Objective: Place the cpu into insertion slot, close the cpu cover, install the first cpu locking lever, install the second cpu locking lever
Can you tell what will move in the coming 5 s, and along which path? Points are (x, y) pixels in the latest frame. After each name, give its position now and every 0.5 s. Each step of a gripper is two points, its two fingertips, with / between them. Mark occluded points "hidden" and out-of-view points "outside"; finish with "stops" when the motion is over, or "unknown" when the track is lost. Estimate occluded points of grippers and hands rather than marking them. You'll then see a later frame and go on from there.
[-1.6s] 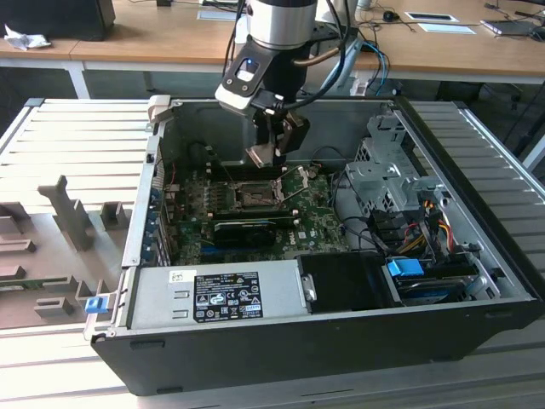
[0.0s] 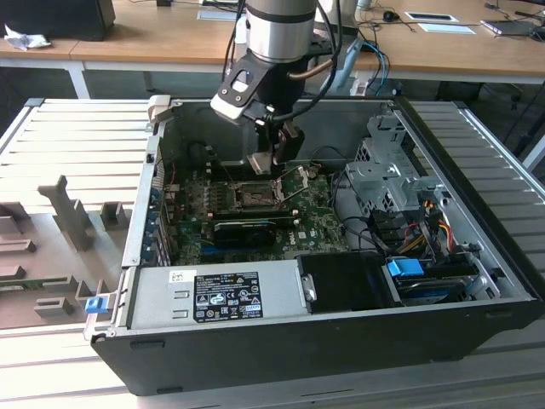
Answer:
silver CPU chip: (261, 163) (260, 165) (260, 168) (260, 171) (260, 174) (260, 177) (259, 181) (258, 183) stops
gripper: (278, 181)/(267, 162) (278, 183)/(270, 164) (277, 184)/(271, 165) (276, 190)/(271, 170) (276, 192)/(271, 173) (276, 196)/(271, 177) (275, 199)/(271, 180) (274, 203)/(270, 184) stops

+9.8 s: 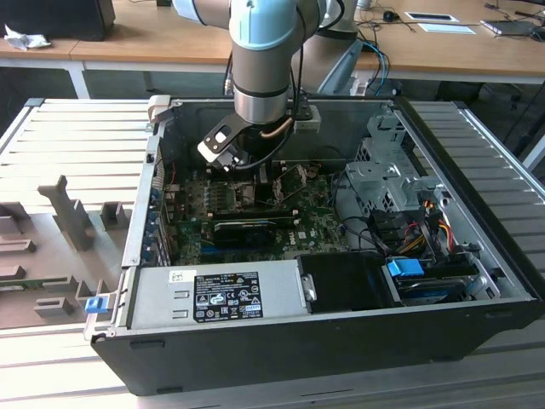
gripper: (264, 213)/(261, 195) (264, 213)/(261, 195) (264, 213)/(261, 192) (264, 213)/(261, 192) (264, 209)/(261, 188) (264, 204)/(261, 188) (263, 199)/(262, 193) (262, 196)/(262, 196) (262, 196)/(262, 195) (262, 195)/(262, 194) (267, 194)/(267, 194)

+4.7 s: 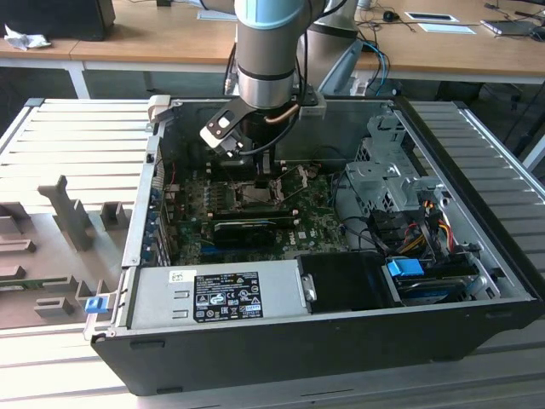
gripper: (265, 195)/(265, 194) (268, 194)/(268, 193) (268, 192)/(268, 192) (270, 191)/(270, 191) (270, 188)/(270, 188) (271, 187)/(271, 187) (271, 187)/(271, 187) (271, 187)/(271, 187) (271, 186)/(271, 186) stops

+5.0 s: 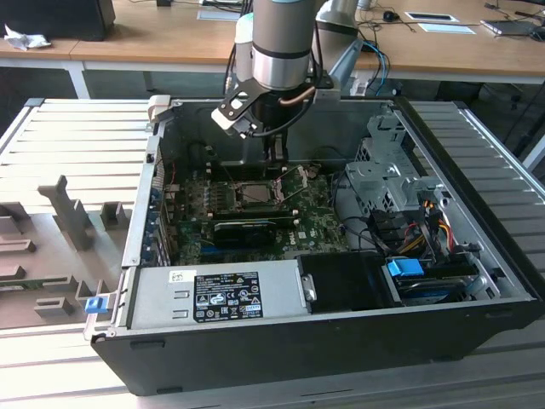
gripper: (274, 183)/(274, 183) (274, 178)/(274, 178) (277, 177)/(277, 177) (283, 176)/(283, 176) (299, 175)/(299, 175) (310, 175)/(310, 175) (313, 177)/(313, 177) (317, 178)/(317, 177) (321, 179)/(321, 179) (319, 182)/(319, 182) (315, 182)/(315, 182)

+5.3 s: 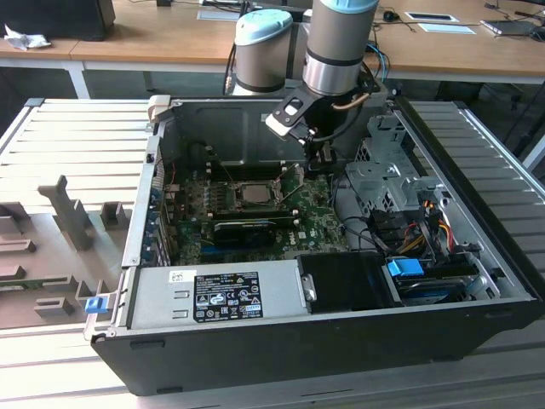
metal CPU socket cover: (290, 181) (286, 180) (282, 180) (277, 180) (272, 180) (257, 193) stops
gripper: (314, 182)/(314, 182) (309, 183)/(308, 182) (300, 183)/(300, 183) (293, 183)/(293, 183) (282, 184)/(282, 184) (275, 187)/(275, 187) (268, 190)/(268, 190) (261, 192)/(261, 192) (257, 192)/(257, 192) stops

